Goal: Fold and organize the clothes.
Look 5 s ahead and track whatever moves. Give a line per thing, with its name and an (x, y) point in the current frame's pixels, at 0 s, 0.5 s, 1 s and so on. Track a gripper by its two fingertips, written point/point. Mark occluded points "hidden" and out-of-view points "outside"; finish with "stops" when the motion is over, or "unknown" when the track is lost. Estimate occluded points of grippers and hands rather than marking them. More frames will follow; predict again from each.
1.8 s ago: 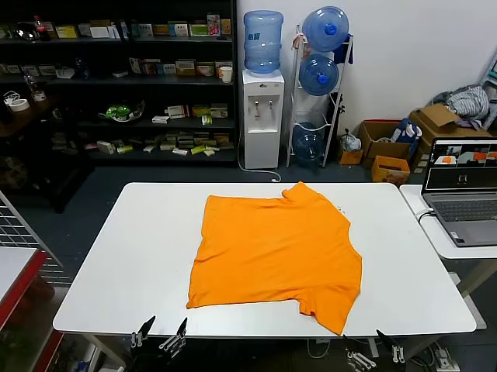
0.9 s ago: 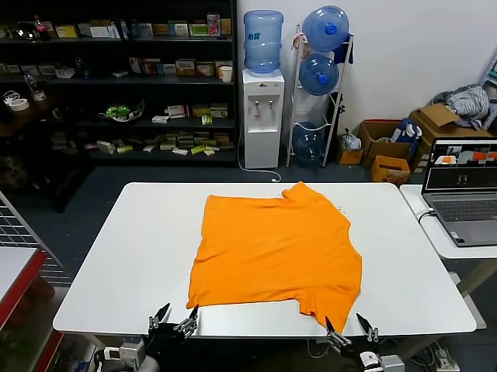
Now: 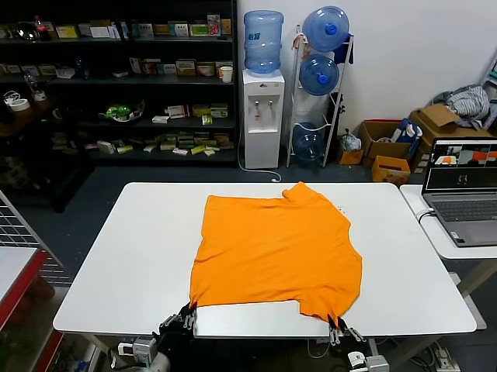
orange T-shirt: (278, 253) (274, 260) (278, 265) (276, 246) (276, 247) (277, 248) (277, 248) (277, 248) (278, 255) (279, 266) (280, 274)
robot's left gripper: (189, 304)/(196, 304) (183, 305)/(185, 305) (186, 300)/(188, 300) (192, 254)/(194, 254) (184, 249)/(195, 249) (177, 272)/(204, 274) (177, 274)/(204, 276) (186, 272)/(203, 274) (191, 273)/(193, 273) (183, 288)/(184, 289) (178, 306)/(182, 306)
robot's right gripper: (335, 316)/(330, 317) (342, 326)/(340, 326) (346, 300)/(344, 300) (333, 256)/(331, 257) (338, 255)/(321, 257) (374, 280)/(344, 285) (373, 284)/(343, 287) (361, 284)/(345, 285) (359, 288)/(357, 288) (372, 307)/(370, 307) (386, 312)/(377, 312)

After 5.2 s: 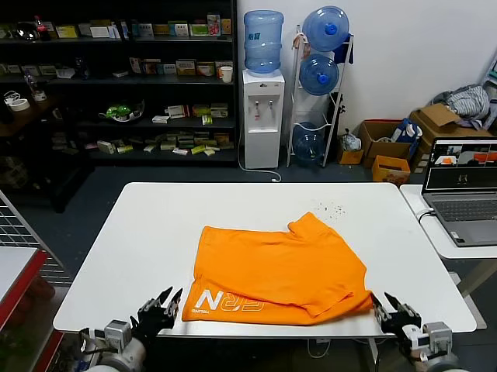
orange T-shirt: (280, 276) (281, 277) (281, 277) (281, 277) (281, 277) (279, 277) (277, 277) (277, 279) (278, 285) (279, 291) (280, 293)
robot's left gripper: (172, 292)/(183, 293) (171, 236)/(196, 237) (178, 227)/(203, 226) (189, 230)/(213, 230) (198, 232)/(216, 233) (210, 232)/(214, 233) (206, 224)/(208, 224) (199, 240)/(201, 240) (201, 256)/(203, 256) (192, 261)/(208, 265) (187, 274)/(213, 279)
robot's right gripper: (387, 290)/(370, 292) (365, 231)/(337, 231) (342, 224)/(316, 224) (336, 225)/(311, 225) (327, 229)/(314, 229) (322, 229)/(320, 229) (328, 225)/(326, 225) (344, 243)/(342, 243) (356, 269)/(353, 269) (376, 277)/(355, 279) (386, 278)/(353, 280)

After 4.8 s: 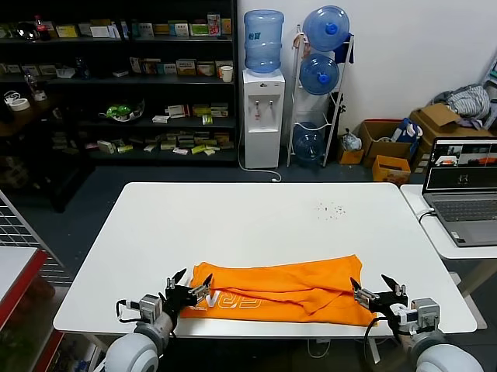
orange T-shirt: (280, 293) (280, 293) (278, 292) (252, 289) (204, 283) (186, 280) (205, 282) (211, 282) stops
robot's left gripper: (186, 268)/(212, 274) (191, 280)/(209, 283) (199, 284)/(202, 285) (185, 276)/(187, 276) (114, 262)/(117, 262) (122, 257)/(124, 257) (204, 264)/(207, 264) (234, 267)/(240, 267) (185, 258)/(207, 257) (150, 270)/(176, 272) (158, 276)/(181, 278)
robot's right gripper: (384, 278)/(352, 281) (386, 278)/(354, 280) (387, 276)/(354, 278) (387, 273)/(355, 275) (380, 269)/(349, 271) (379, 270)/(347, 272) (379, 275)/(347, 276) (377, 275)/(345, 276) (374, 273)/(342, 274) stops

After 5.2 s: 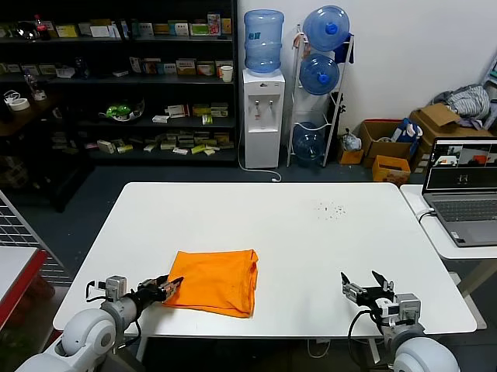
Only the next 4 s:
orange T-shirt: (211, 282) (214, 281) (190, 276) (140, 267) (144, 263) (207, 268) (250, 275) (255, 277) (258, 278)
robot's left gripper: (166, 276)/(183, 279) (177, 274)/(180, 275) (168, 259)/(170, 259) (97, 251)/(99, 251) (110, 245)/(112, 245) (239, 258)/(241, 258) (286, 261)/(290, 261) (251, 251)/(271, 254) (168, 256)/(197, 259)
robot's right gripper: (374, 274)/(342, 275) (374, 274)/(342, 275) (372, 268)/(341, 269) (367, 265)/(336, 266) (367, 264)/(336, 265) (371, 267)/(340, 267) (377, 266)/(346, 265) (379, 263)/(347, 263) (395, 268)/(362, 269)

